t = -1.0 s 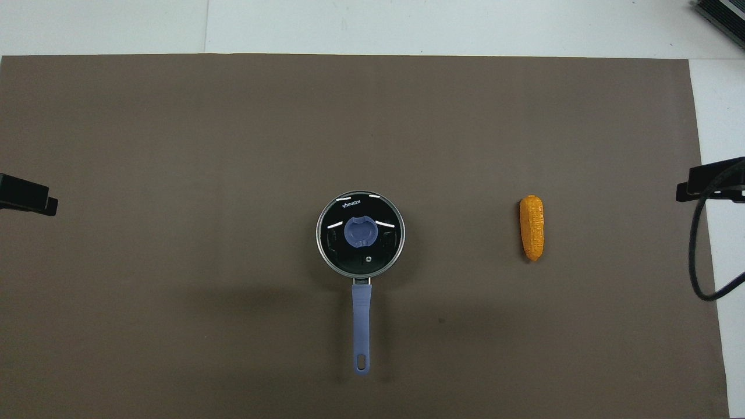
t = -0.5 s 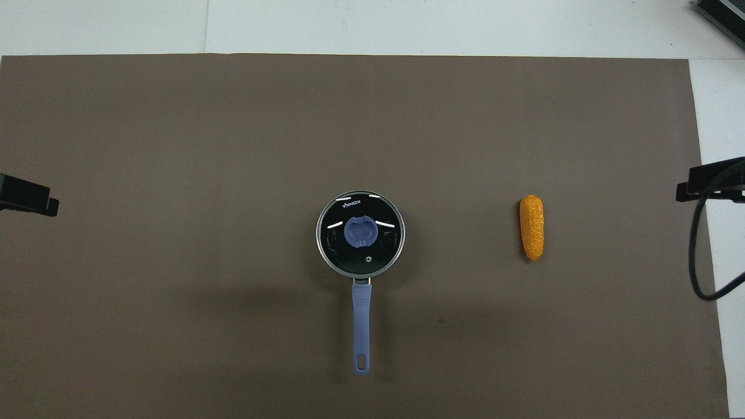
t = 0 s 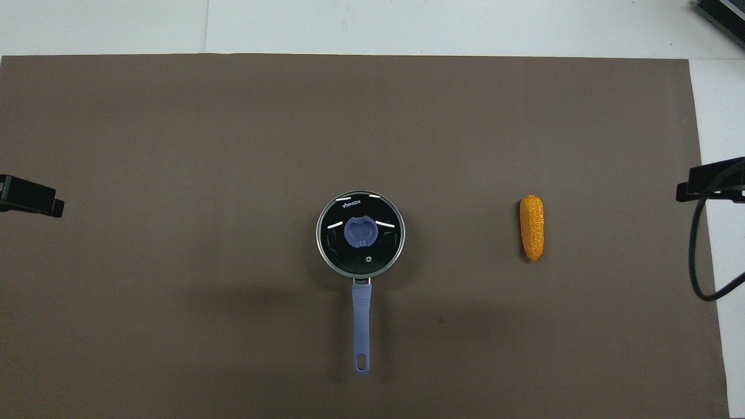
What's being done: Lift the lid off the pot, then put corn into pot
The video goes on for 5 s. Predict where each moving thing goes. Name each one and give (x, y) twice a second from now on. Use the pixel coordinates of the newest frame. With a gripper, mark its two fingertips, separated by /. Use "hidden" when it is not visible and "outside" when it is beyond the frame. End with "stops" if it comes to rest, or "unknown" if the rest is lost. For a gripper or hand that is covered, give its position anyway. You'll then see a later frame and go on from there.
glass lid with blue knob: (361, 234) (361, 234) (361, 234) (361, 234) (361, 234) (361, 234) (361, 234) (361, 234) (360, 234) (356, 233) (316, 210)
robot's left gripper: (54, 208)/outside (59, 209)/outside (61, 209)/outside (131, 211)/(67, 207) (237, 206)/(179, 206) (323, 213)/(270, 214) (378, 223)/(331, 225) (384, 225)/(338, 227) (376, 226)/(344, 228) (372, 227)/(340, 229) (331, 198)/(296, 204)
robot's right gripper: outside/(683, 193) outside/(683, 193) outside/(683, 193) outside/(683, 193) outside/(682, 193) outside/(684, 187) (689, 189)/(632, 176) (612, 189)/(565, 180) (568, 203)/(526, 198) (549, 218)/(515, 215) (541, 217)/(526, 217)

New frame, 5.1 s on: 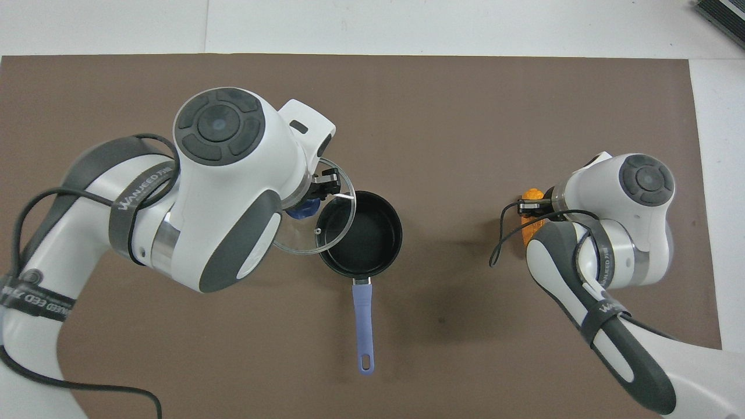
glass lid with blue knob: (309, 206) (245, 189) (184, 186) (141, 218) (131, 253) (137, 265) stops
yellow corn cob: (532, 221) (489, 199) (399, 212) (359, 225) (351, 234) (352, 240) (346, 237) stops
robot's left gripper: (321, 193)/(286, 201) (259, 176)/(224, 183) (193, 175)/(158, 179) (144, 207)/(111, 208) (138, 249)/(108, 249) (144, 258)/(105, 259) (141, 233)/(95, 233) (140, 206)/(90, 205) (105, 202)/(48, 202) (78, 204)/(14, 203) (78, 211)/(15, 210)
robot's right gripper: (541, 213)/(526, 213) (499, 188)/(482, 187) (409, 204)/(391, 201) (371, 216)/(354, 212) (363, 227)/(348, 222) (374, 234)/(350, 227) (388, 215)/(347, 200) (447, 184)/(403, 161) (564, 167)/(516, 143) (668, 182)/(612, 164) (722, 181)/(655, 166)

